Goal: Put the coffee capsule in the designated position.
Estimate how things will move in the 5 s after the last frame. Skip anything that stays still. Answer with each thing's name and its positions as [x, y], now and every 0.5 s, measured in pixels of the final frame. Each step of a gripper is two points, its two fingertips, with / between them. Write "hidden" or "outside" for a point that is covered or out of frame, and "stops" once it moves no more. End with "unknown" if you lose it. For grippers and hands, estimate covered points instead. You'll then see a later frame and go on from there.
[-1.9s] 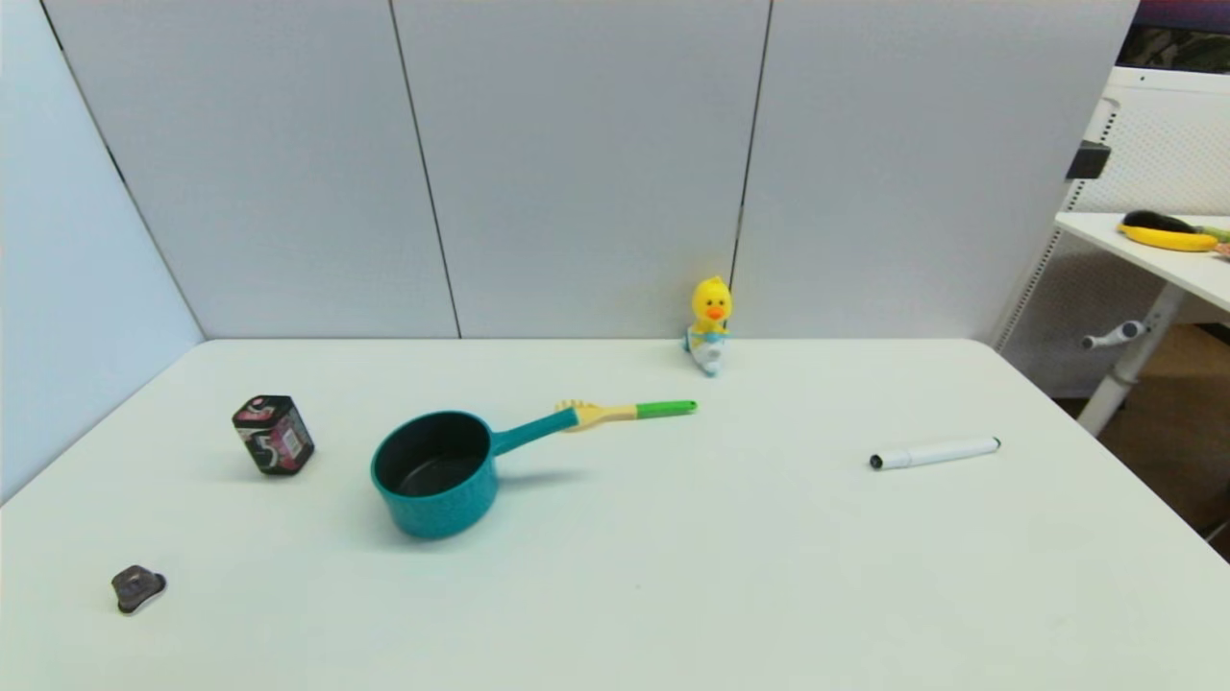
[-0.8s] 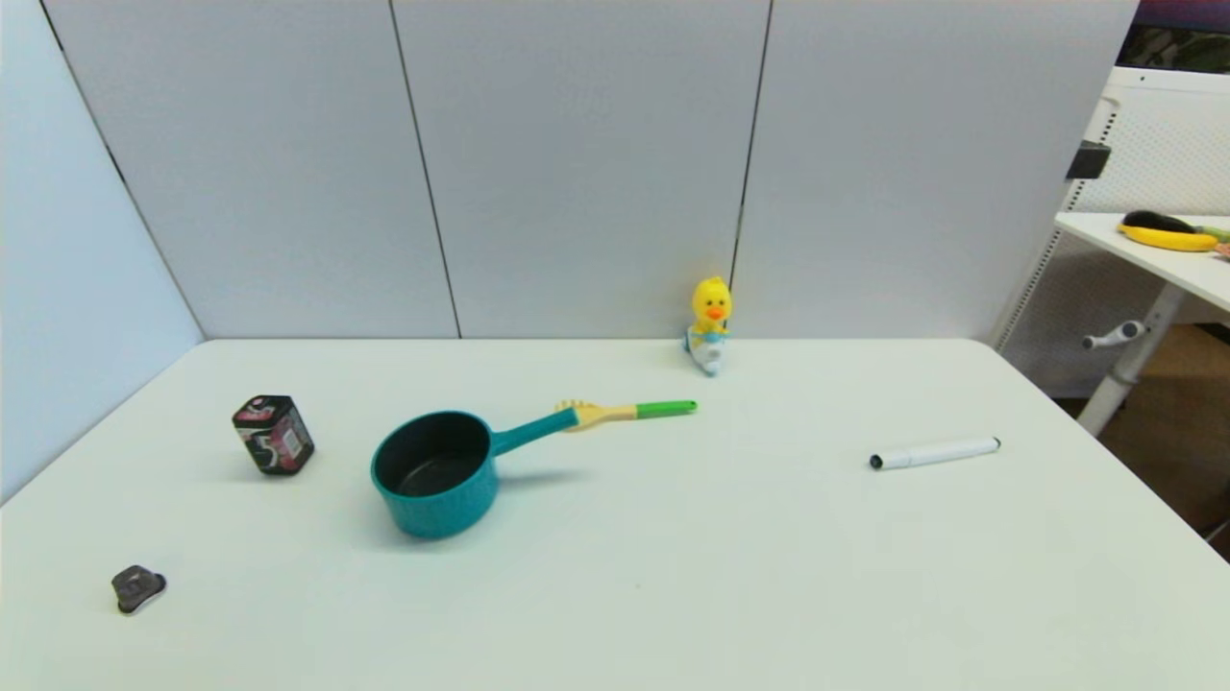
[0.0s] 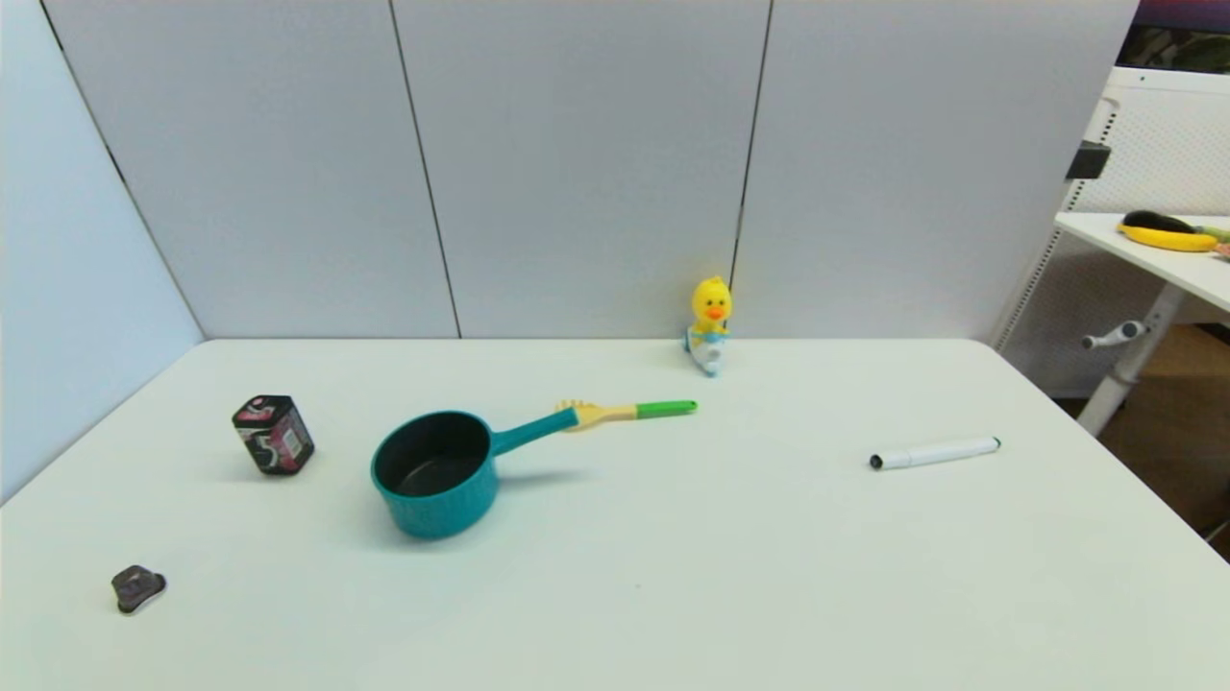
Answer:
robot's left gripper: outside outside/[104, 614] [34, 528]/[178, 526] [96, 511]/[223, 506] [55, 549]/[194, 526] [58, 532]/[195, 504] [69, 528]/[199, 487] [68, 568]/[196, 518] [63, 589]/[193, 537] [73, 614]/[203, 564] [82, 611]/[211, 563]

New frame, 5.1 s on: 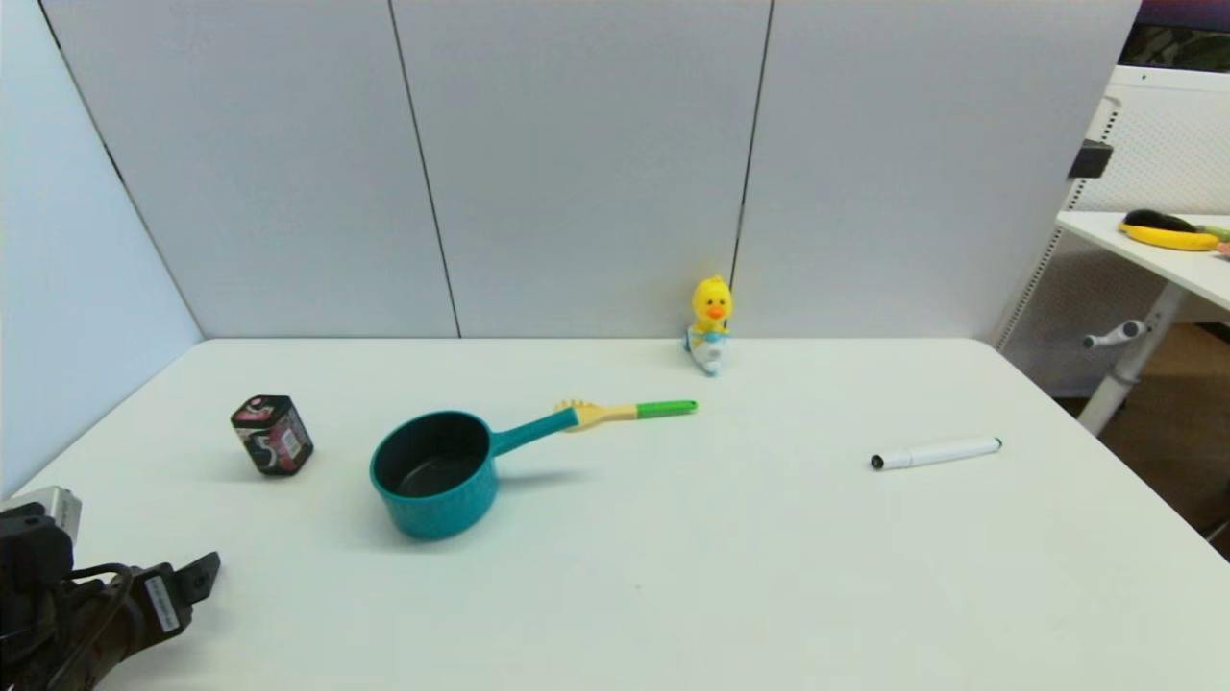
dark coffee capsule: hidden hidden hidden hidden hidden hidden hidden [321, 349] [513, 329] [712, 350] hidden
robot's left gripper: [83, 610]/[212, 562] [98, 591]/[222, 547] [103, 593]/[227, 549] [121, 585]/[217, 553] [157, 575]/[179, 567] [154, 562]/[176, 555] [174, 439]/[195, 436] [307, 345]/[326, 347] [507, 315]/[524, 321] [707, 335]/[723, 344] [843, 386]/[859, 397]

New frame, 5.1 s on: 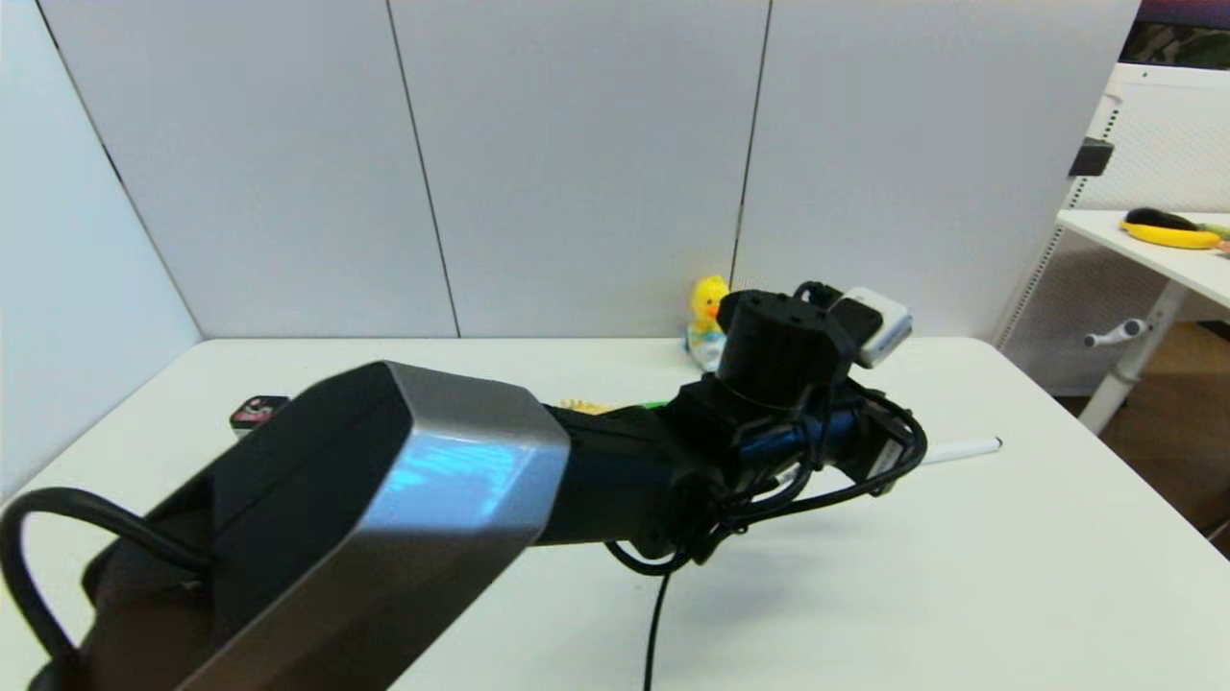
dark coffee capsule: hidden hidden [895, 408] [867, 386] [863, 382] [860, 379] [857, 380] hidden hidden [851, 434] [851, 434]
robot's left gripper: [866, 396]/[882, 406] [895, 423]/[910, 433] [887, 390]/[902, 399] [860, 369]/[874, 376] [852, 360]/[866, 367] [853, 360]/[867, 367] [853, 362]/[867, 369] [843, 360]/[877, 378] [827, 353]/[891, 388] [814, 317]/[892, 359] [715, 308]/[795, 358]

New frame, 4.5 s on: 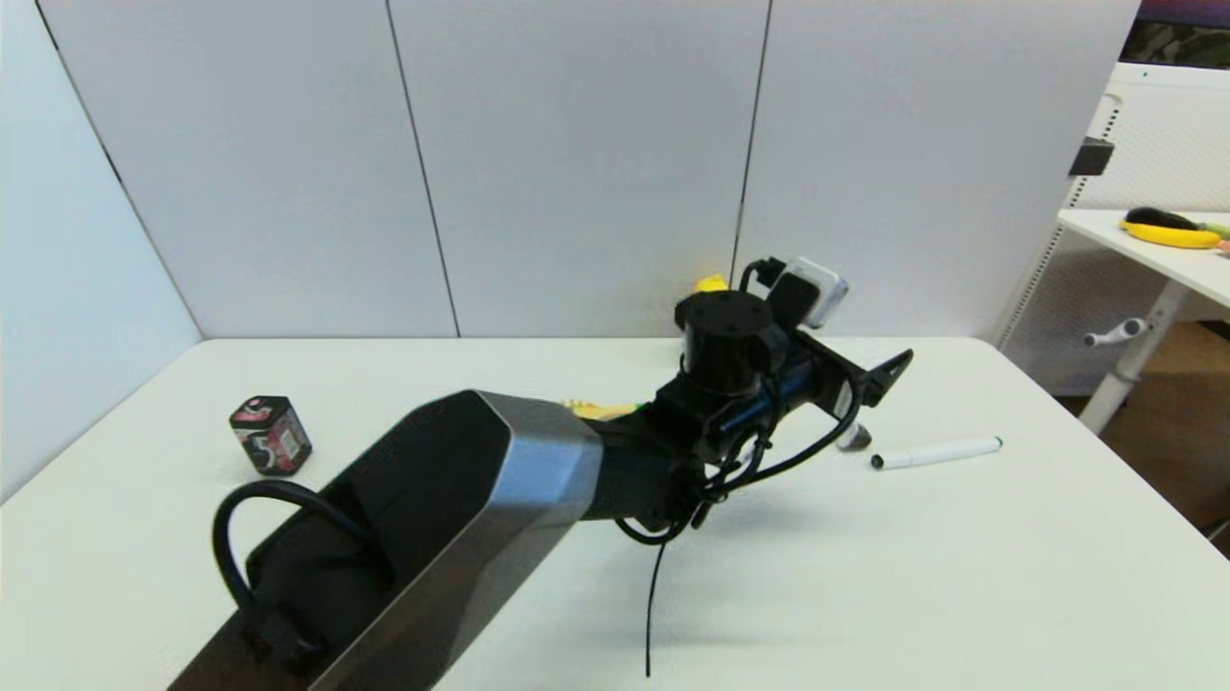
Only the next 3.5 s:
robot's left gripper: [813, 313]/[892, 355] [701, 309]/[781, 360] [410, 288]/[509, 338] [13, 358]/[175, 398] outside outside/[52, 664] outside outside

